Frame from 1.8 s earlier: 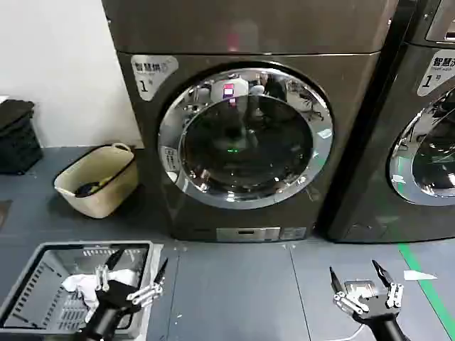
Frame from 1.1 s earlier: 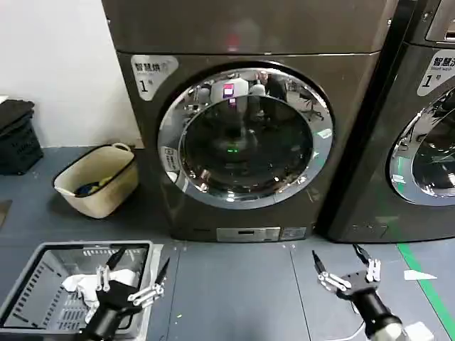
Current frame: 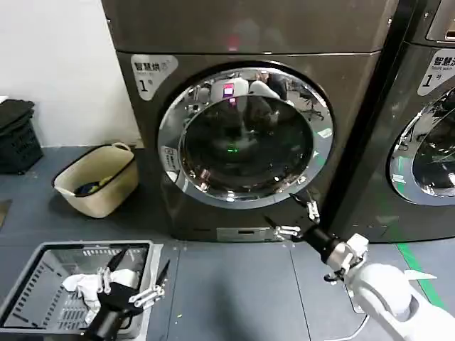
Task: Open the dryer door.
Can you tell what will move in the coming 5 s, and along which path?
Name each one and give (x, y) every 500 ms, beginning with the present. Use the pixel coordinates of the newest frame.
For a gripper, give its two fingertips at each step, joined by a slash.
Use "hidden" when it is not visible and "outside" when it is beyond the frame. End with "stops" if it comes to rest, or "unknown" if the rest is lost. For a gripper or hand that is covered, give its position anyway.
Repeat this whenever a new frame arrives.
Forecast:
round chrome-rimmed glass dryer door: (245, 138) (245, 138) (245, 138) (245, 138) (245, 138) (245, 138) (245, 138) (245, 138) (245, 140) (245, 145) (245, 149)
left gripper: (128, 247)/(170, 259) (129, 247)/(171, 260) (127, 247)/(168, 260) (126, 248)/(168, 260) (126, 248)/(167, 260) (126, 247)/(168, 259) (126, 247)/(168, 259) (126, 247)/(167, 259) (119, 243)/(160, 255) (108, 236)/(148, 248) (97, 229)/(137, 241)
right gripper: (264, 216)/(289, 193) (239, 200)/(267, 180) (217, 192)/(244, 170) (202, 188)/(228, 167) (188, 183)/(213, 162) (175, 176)/(202, 157) (167, 175)/(195, 156) (161, 175)/(187, 156) (160, 186)/(183, 162) (163, 202)/(183, 171) (166, 219)/(182, 181)

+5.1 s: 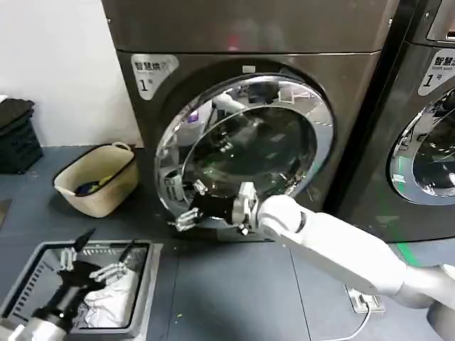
round chrome-rimmed glass dryer door: (245, 150) (247, 158) (250, 168) (255, 176) (259, 181) (262, 185) (269, 192) (284, 202) (307, 212) (361, 221) (401, 217)
left gripper: (95, 228)/(134, 239) (95, 210)/(130, 223) (107, 191)/(136, 206) (129, 177)/(154, 195) (165, 172)/(185, 194) (207, 172)/(222, 196) (239, 171)/(251, 202) (258, 172)/(269, 211) (280, 169)/(291, 207) (304, 167)/(321, 202) (329, 167)/(347, 202)
right gripper: (167, 222)/(182, 183) (171, 242)/(189, 202) (183, 268)/(200, 221) (205, 279)/(213, 229) (243, 270)/(252, 225) (291, 257)/(310, 218) (319, 249)/(345, 214) outside outside outside outside

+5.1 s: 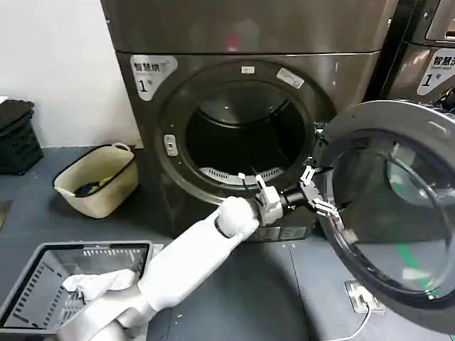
round chrome-rimmed glass dryer door: (407, 215) (413, 200) (415, 194) stops
left gripper: (334, 168)/(352, 202) (339, 166)/(360, 199) (335, 166)/(357, 198) (311, 171)/(334, 205) (241, 182)/(268, 214) (154, 206)/(189, 219) (116, 233)/(121, 249) (91, 260)/(55, 286) (70, 264)/(38, 294) stops

